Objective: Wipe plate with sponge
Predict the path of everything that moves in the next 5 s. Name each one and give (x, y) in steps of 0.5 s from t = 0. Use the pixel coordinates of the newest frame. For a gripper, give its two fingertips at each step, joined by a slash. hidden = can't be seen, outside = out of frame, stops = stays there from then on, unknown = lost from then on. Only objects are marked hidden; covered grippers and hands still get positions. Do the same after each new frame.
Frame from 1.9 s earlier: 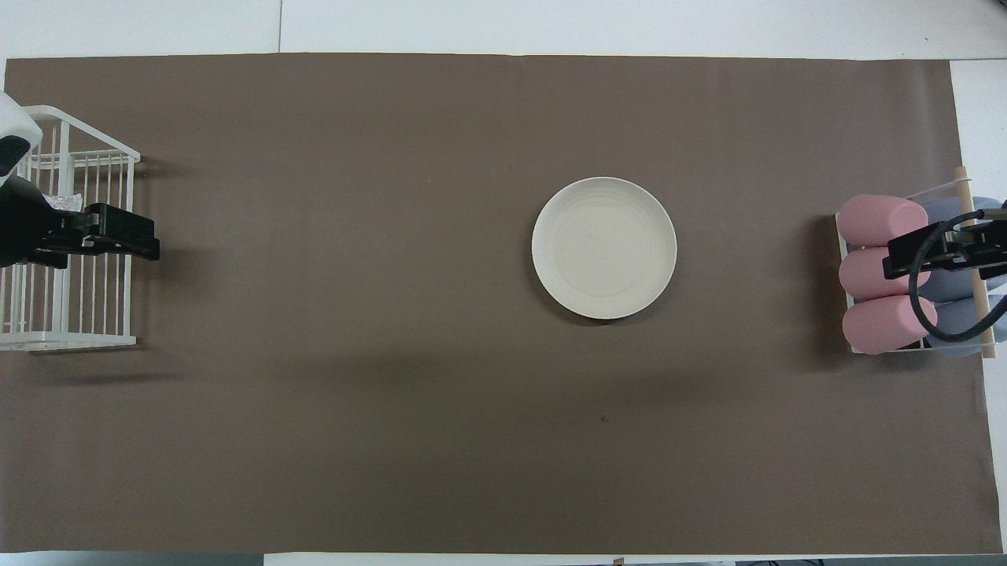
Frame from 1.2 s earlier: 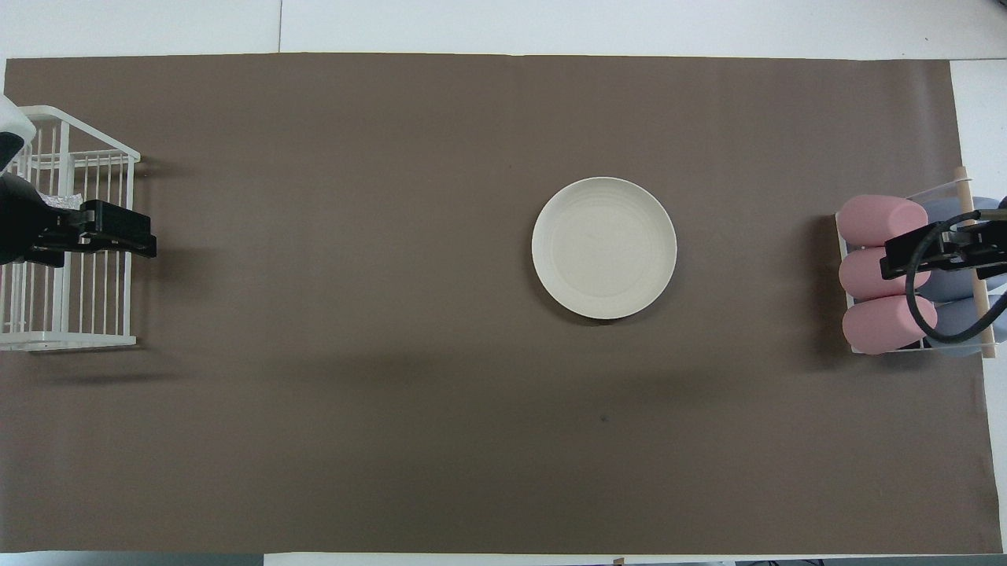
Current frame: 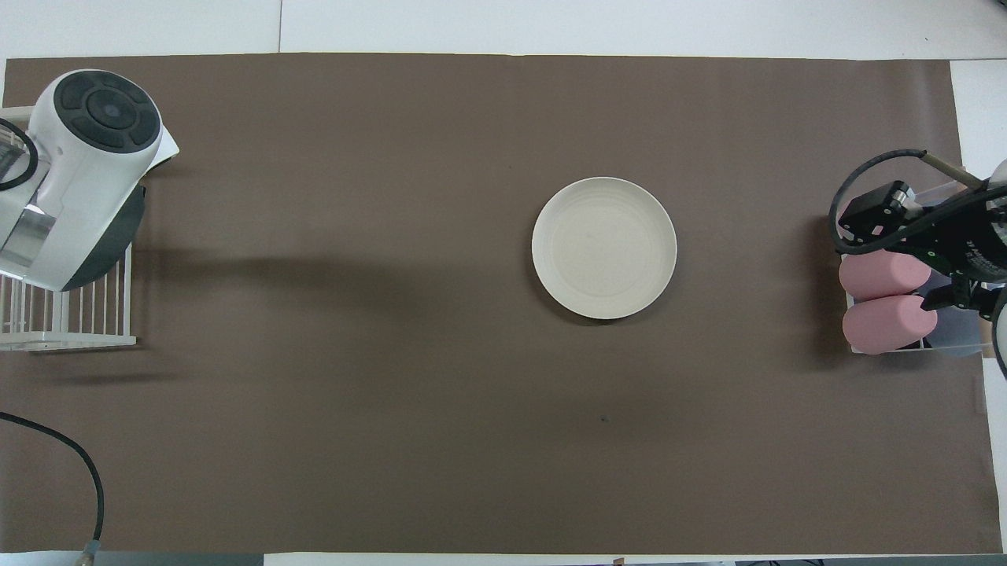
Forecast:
silver mesh sponge: hidden hidden hidden hidden (79, 220) (136, 222) (237, 248) (328, 304) (394, 343) (422, 357) (432, 359)
robot's left gripper: (97, 208)/(7, 190) (90, 212)/(10, 195) (80, 218)/(5, 204) (48, 213)/(37, 211) (57, 200)/(51, 200) (163, 212)/(157, 213) (205, 221)/(201, 224) (306, 293)/(305, 296) (378, 330)/(378, 332) (404, 347)/(404, 349) (415, 349)/(415, 351)
robot's right gripper: (924, 297)/(843, 246) (865, 318)/(808, 244) (862, 326)/(805, 251) (860, 330)/(803, 255) (848, 333)/(789, 260) (840, 338)/(792, 258) (822, 343)/(783, 260) (781, 341)/(755, 256) (690, 343)/(677, 255) (558, 371)/(562, 285) (499, 391)/(504, 304)

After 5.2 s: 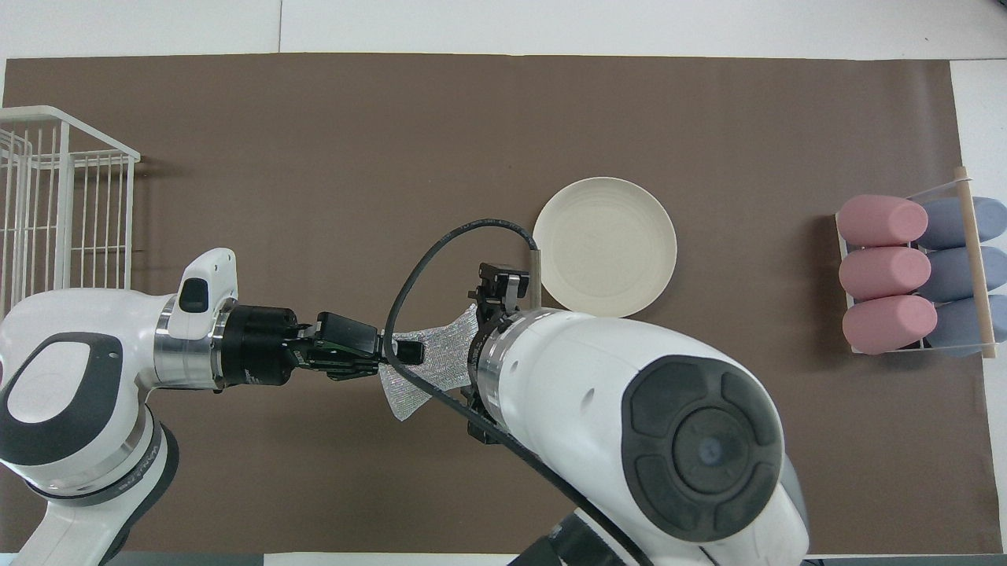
silver mesh sponge: (436, 360) (437, 360) (436, 362) (434, 365) (434, 368) (440, 364) (485, 328) (558, 284) (579, 278) (596, 275) (618, 269)
robot's left gripper: (419, 351)/(419, 353) (419, 351)/(419, 353) (418, 350)/(417, 352) (418, 351)/(418, 353) (419, 352)/(419, 354) (418, 348)/(418, 358) (405, 337)/(405, 366) (406, 348)/(399, 373) (375, 363)/(342, 373) (289, 352)/(237, 353) (263, 332)/(207, 338)
robot's right gripper: (472, 384)/(479, 297) (471, 400)/(476, 315) (466, 411)/(467, 332) (462, 391)/(459, 357) (462, 371)/(462, 369) (463, 371)/(462, 369) (519, 326)/(519, 325) (575, 279)/(575, 278) (600, 274)/(600, 273) (616, 268)/(616, 267) (638, 260)/(637, 259)

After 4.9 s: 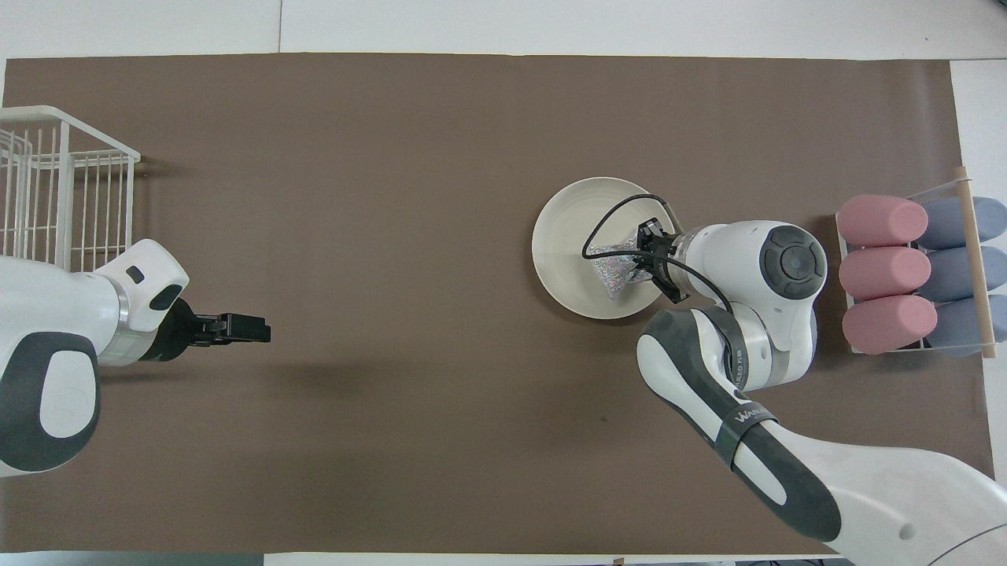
silver mesh sponge: (623, 269) (575, 273) (593, 267) (637, 258) (585, 272) (567, 269) (549, 280) (517, 324) (485, 345) (474, 347) (472, 348)
robot's left gripper: (264, 333)/(208, 338) (264, 330)/(208, 335) (264, 329)/(208, 334) (263, 324)/(206, 329) (261, 313)/(204, 321) (265, 303)/(207, 313) (300, 294)/(250, 312) (359, 284)/(331, 319) (378, 294)/(362, 330) (422, 319)/(401, 337) (466, 352)/(438, 361)
robot's right gripper: (638, 260)/(638, 259) (591, 270)/(590, 269) (611, 259)/(611, 258) (649, 251)/(648, 250) (590, 272)/(590, 271) (586, 272)/(585, 270) (576, 265)/(575, 264) (542, 333)/(541, 331) (512, 349)/(511, 347) stops

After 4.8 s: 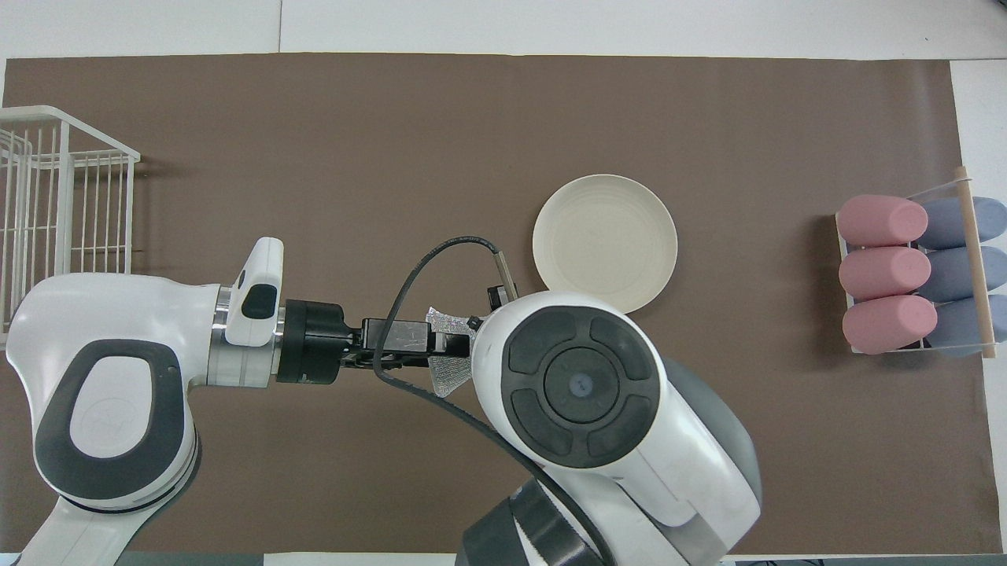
silver mesh sponge: (472, 347) (472, 349) (471, 349) (474, 349) (446, 348) (365, 325) (262, 312) hidden hidden hidden hidden
robot's left gripper: (467, 347)/(438, 357) (465, 355)/(448, 360) (460, 358)/(458, 358) (457, 356)/(456, 356) (432, 354)/(430, 355) (369, 323)/(366, 324) (267, 316)/(263, 316) (147, 296)/(142, 296) (53, 262)/(47, 262) (37, 227)/(33, 226) (48, 232)/(43, 231)
robot's right gripper: (507, 347)/(506, 345) (507, 347)/(506, 345) (506, 347)/(506, 344) (560, 353)/(536, 301) (756, 316)/(687, 261) (905, 285)/(821, 258) (939, 257)/(853, 252) (964, 246)/(879, 248) (988, 254)/(901, 255) (992, 252)/(905, 252) (996, 245)/(908, 245)

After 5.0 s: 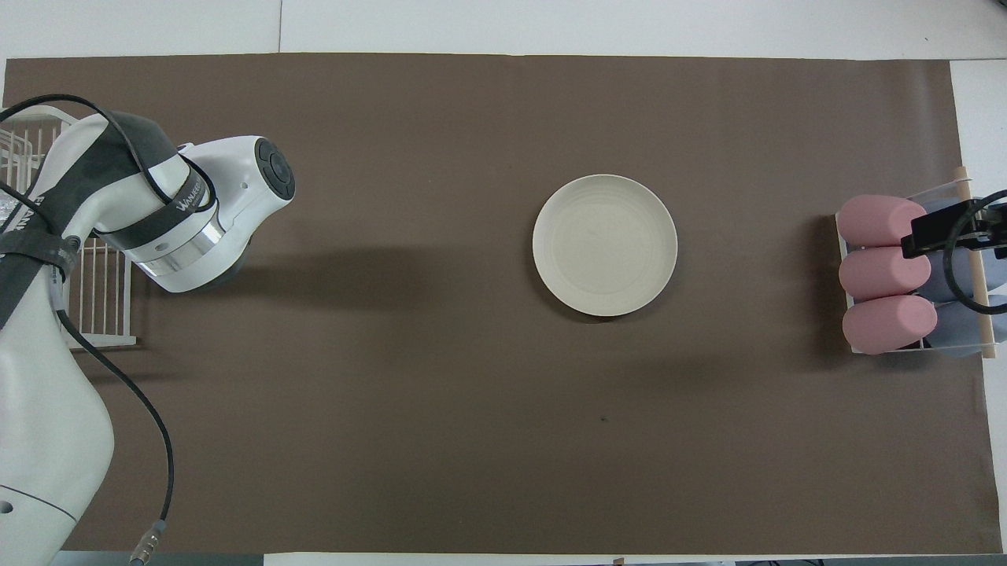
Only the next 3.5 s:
robot's left gripper: (48, 232)/(44, 231) (57, 232)/(53, 231) (72, 232)/(34, 226) (92, 233)/(17, 221) (66, 214)/outside (78, 210)/outside (136, 243)/(48, 257) (151, 243)/(66, 258)

